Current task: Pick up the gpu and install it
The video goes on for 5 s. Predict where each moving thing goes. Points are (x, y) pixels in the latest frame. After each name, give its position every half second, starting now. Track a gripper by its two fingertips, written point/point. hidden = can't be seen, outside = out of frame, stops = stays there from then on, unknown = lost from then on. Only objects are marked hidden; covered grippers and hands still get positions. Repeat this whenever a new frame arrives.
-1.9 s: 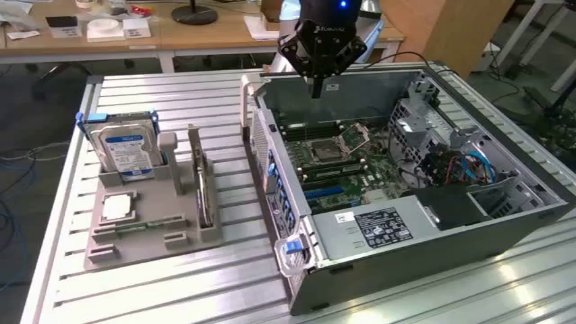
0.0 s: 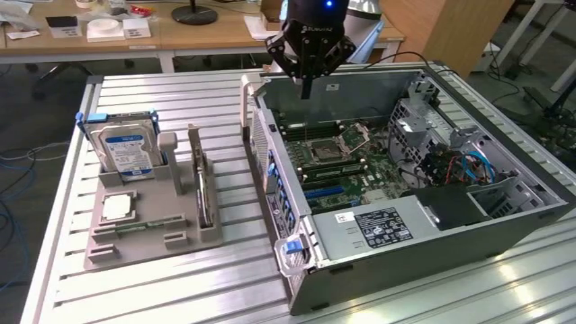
gripper: (303, 95)/(303, 95) (299, 95)/(299, 95) (296, 95)/(295, 95) (292, 95)/(292, 95) (288, 96)/(288, 96) (284, 96)/(284, 96) (281, 96)/(280, 96) (278, 97)/(277, 97) (274, 97)/(274, 97) (271, 97)/(270, 97) (267, 97)/(266, 97)

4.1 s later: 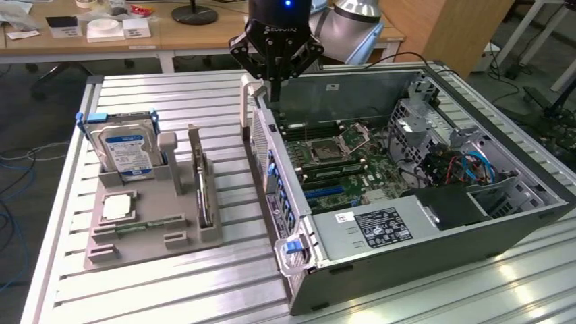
gripper: (274, 97)/(273, 97) (270, 97)/(269, 97) (266, 97)/(266, 97) (262, 98)/(262, 98) (258, 98)/(258, 98) (254, 98)/(254, 98) (251, 99)/(250, 99) (247, 99)/(246, 99) (243, 99)/(242, 99) (238, 100)/(238, 100) (234, 100)/(234, 100)

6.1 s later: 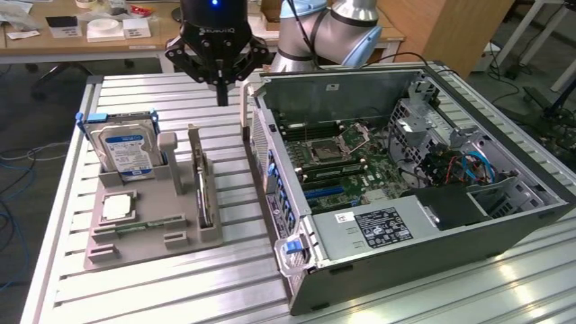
gripper: (223, 101)/(222, 101) (217, 101)/(217, 101) (212, 102)/(211, 102) (206, 102)/(206, 102) (201, 103)/(201, 103) (197, 103)/(196, 103) (192, 103)/(192, 103) (190, 104)/(189, 104) (187, 104)/(187, 104) (183, 104)/(183, 104) (179, 104)/(178, 104)

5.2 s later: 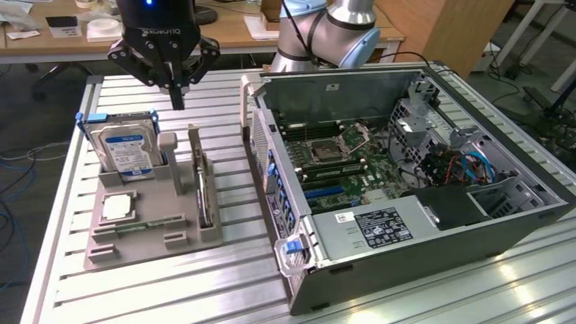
gripper: (179, 104)/(178, 104) (179, 104)/(178, 104) (179, 104)/(178, 104) (181, 104)/(175, 105) (188, 104)/(168, 105) (196, 102)/(160, 104) (197, 103)/(156, 106) (197, 111)/(156, 115) (198, 120)/(157, 124) (200, 131)/(158, 135) (201, 140)/(159, 144)

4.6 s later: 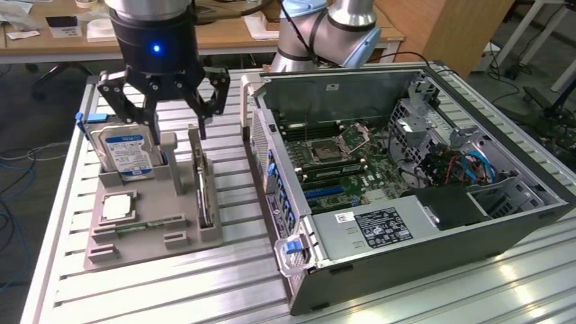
gripper: (200, 134)/(158, 138) (202, 141)/(160, 145) (206, 145)/(166, 150) (207, 145)/(168, 149) (208, 147)/(169, 151) (208, 151)/(170, 156) (209, 155)/(172, 160) (212, 159)/(175, 164) (213, 163)/(176, 168) (213, 168)/(177, 172) (213, 171)/(178, 176)

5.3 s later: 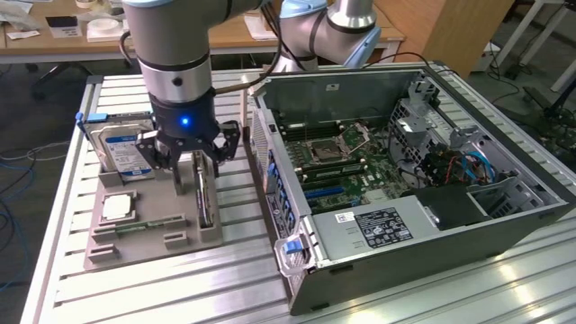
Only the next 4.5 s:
gripper: (214, 174)/(179, 178) (214, 177)/(180, 182) (214, 181)/(180, 185) (215, 184)/(181, 189) (215, 188)/(182, 192) stops

